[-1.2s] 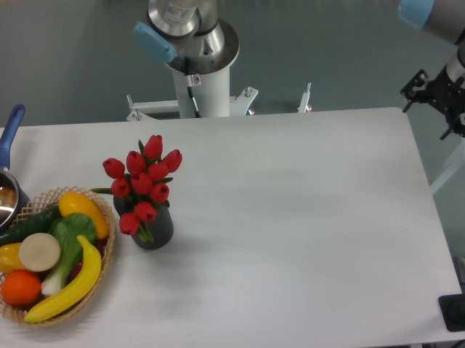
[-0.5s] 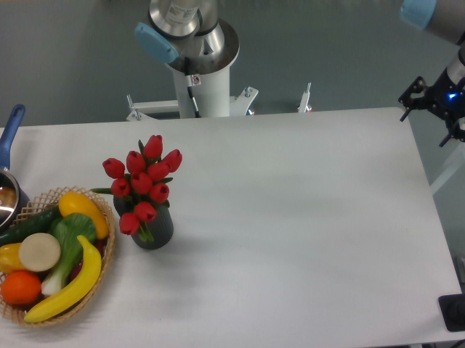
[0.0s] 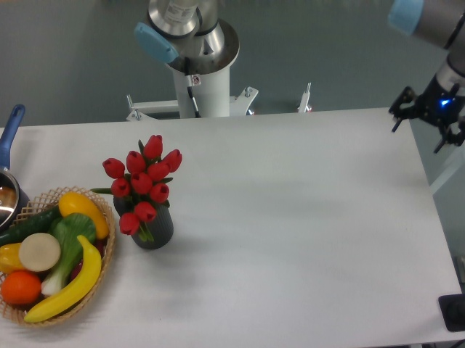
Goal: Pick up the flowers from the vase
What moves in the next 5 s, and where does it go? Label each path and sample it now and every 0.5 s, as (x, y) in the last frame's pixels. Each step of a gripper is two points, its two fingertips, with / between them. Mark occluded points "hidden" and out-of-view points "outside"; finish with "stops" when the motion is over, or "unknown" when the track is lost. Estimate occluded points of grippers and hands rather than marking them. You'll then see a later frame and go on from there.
red tulip bouquet: (141, 187) (141, 187) (141, 187) (141, 187) (141, 187) (141, 187) (141, 187) (137, 185) (132, 183) (129, 180) (130, 174)
gripper: (437, 142)/(398, 123) (380, 171)/(339, 155) (306, 173)/(268, 153) (253, 181)/(218, 156) (207, 189)/(177, 158) (177, 189)/(151, 156) (166, 204)/(142, 170) (161, 204)/(138, 171) (148, 195)/(141, 186) (143, 187)/(143, 187) (142, 180)/(141, 179)

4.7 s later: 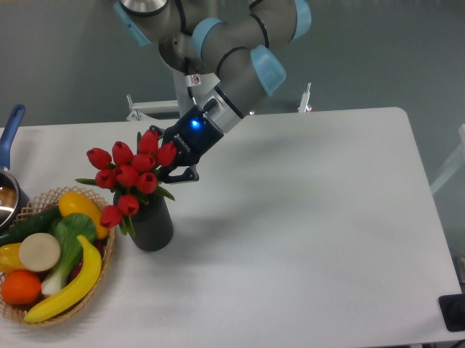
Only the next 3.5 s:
red tulip bouquet: (129, 178) (131, 173) (139, 160) (159, 150) (173, 140) (191, 130) (233, 129) (285, 161)
gripper: (142, 185)/(142, 185) (142, 178)/(141, 178) (150, 169)/(149, 169) (166, 161)/(165, 160) (174, 151)/(172, 150) (167, 141)/(166, 139) (228, 139)/(227, 139) (297, 161)/(297, 161)

